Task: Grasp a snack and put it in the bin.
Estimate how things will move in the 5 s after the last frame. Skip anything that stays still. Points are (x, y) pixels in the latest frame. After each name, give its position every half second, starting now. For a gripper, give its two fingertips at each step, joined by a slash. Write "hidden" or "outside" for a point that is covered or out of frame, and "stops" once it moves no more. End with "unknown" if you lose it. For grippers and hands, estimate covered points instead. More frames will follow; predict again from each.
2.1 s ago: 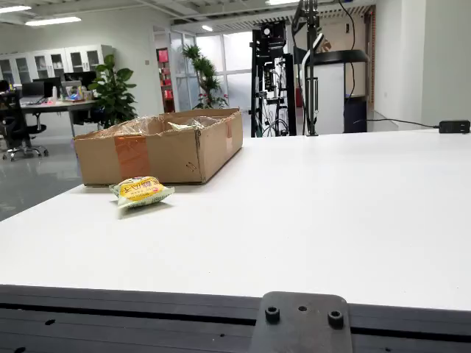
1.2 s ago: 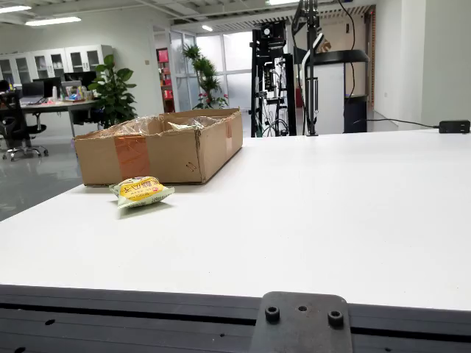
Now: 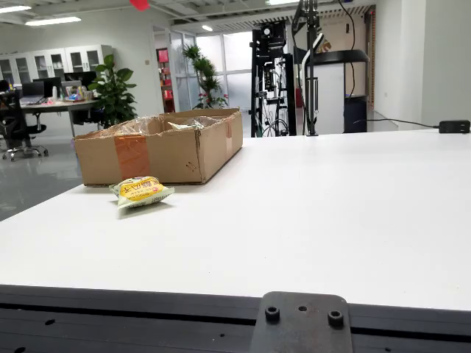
gripper: (143, 10)/(158, 0) (146, 24)/(160, 10) (141, 40)/(156, 25) (136, 55)/(152, 40) (128, 75)/(149, 60) (116, 102)/(147, 88) (111, 125)/(148, 112) (117, 143)/(156, 129) (123, 156)/(162, 142) (122, 164)/(162, 149) (120, 171)/(162, 157)

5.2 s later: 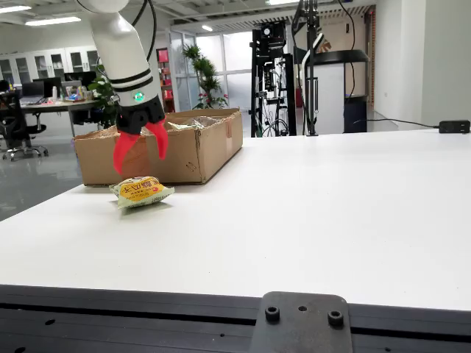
yellow and green snack packet: (141, 192) (141, 192) (141, 192) (141, 193) (139, 192) (139, 191) (150, 191) (155, 191) (157, 160) (158, 96) (151, 44)
gripper: (120, 174)/(162, 160) (120, 185)/(162, 170) (121, 195)/(163, 180) (120, 199)/(162, 184) (114, 199)/(156, 184) (120, 199)/(160, 183) (137, 200)/(168, 183) (147, 202)/(171, 184) (152, 170)/(174, 152) (157, 105)/(173, 85) (152, 54)/(163, 35)

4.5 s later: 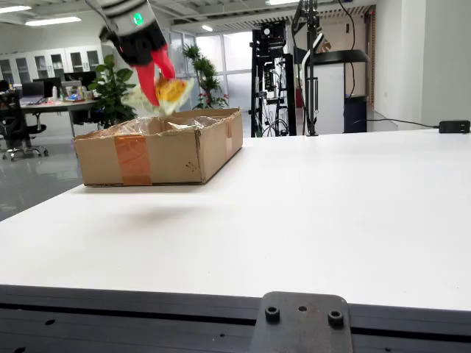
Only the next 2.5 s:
yellow and green snack packet: (158, 96) (151, 44) (155, 28) (155, 70) (155, 112) (155, 138)
gripper: (157, 105)/(173, 85) (152, 54)/(163, 35) (160, 38)/(169, 24) (153, 42)/(162, 26) (147, 46)/(156, 29) (144, 48)/(152, 31)

